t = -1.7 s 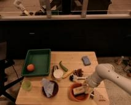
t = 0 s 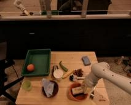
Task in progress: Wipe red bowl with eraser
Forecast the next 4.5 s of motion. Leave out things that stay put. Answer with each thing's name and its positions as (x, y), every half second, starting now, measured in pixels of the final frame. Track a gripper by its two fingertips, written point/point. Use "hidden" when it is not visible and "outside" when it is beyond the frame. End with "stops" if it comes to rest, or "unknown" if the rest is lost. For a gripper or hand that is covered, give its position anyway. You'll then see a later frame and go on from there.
robot's right gripper: (83, 89)/(83, 88) (83, 89)/(82, 87) (84, 88)/(83, 87) (83, 89)/(82, 88) (85, 91)/(84, 89) (86, 88)/(85, 86) (82, 87)/(81, 85) (81, 90)/(80, 89) (85, 90)/(84, 89) (85, 87)/(84, 86)

